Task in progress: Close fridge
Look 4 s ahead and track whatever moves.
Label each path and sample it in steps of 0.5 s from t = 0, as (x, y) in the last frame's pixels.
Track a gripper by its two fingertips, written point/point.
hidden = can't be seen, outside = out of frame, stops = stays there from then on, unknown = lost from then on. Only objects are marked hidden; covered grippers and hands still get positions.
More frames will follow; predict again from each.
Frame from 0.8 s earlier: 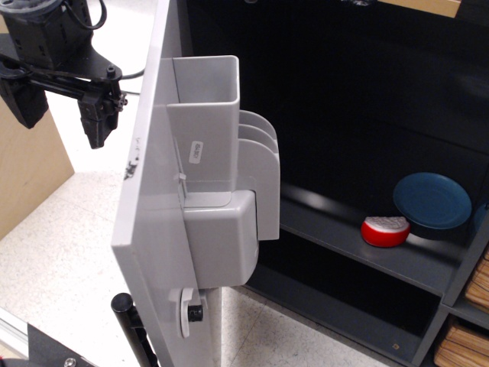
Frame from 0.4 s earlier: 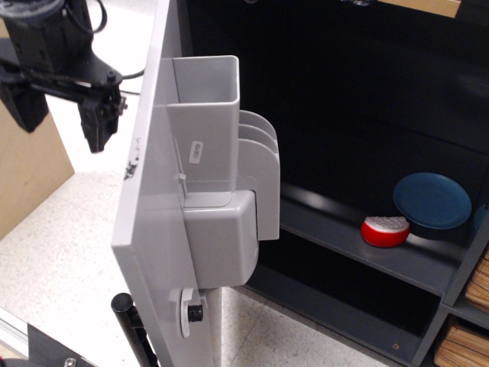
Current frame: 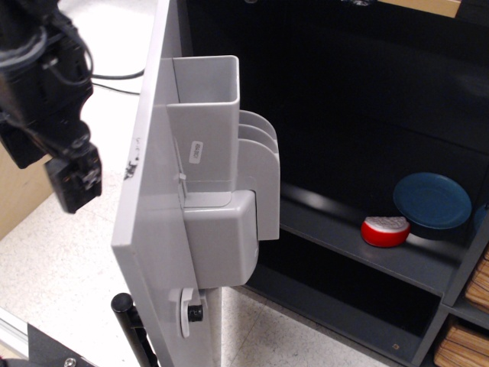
grey toy fridge door: (182, 191) (210, 190) (237, 188) (279, 187) (315, 182) (322, 171) (323, 165) (324, 162) (324, 161)
black robot gripper: (22, 167)/(71, 213) (80, 195)/(128, 250) (139, 222)/(185, 286) (216, 210)/(266, 267) (295, 169)/(351, 210) (328, 138)/(388, 172) (332, 133)/(393, 163) (320, 147)/(381, 178) (313, 156)/(374, 187)

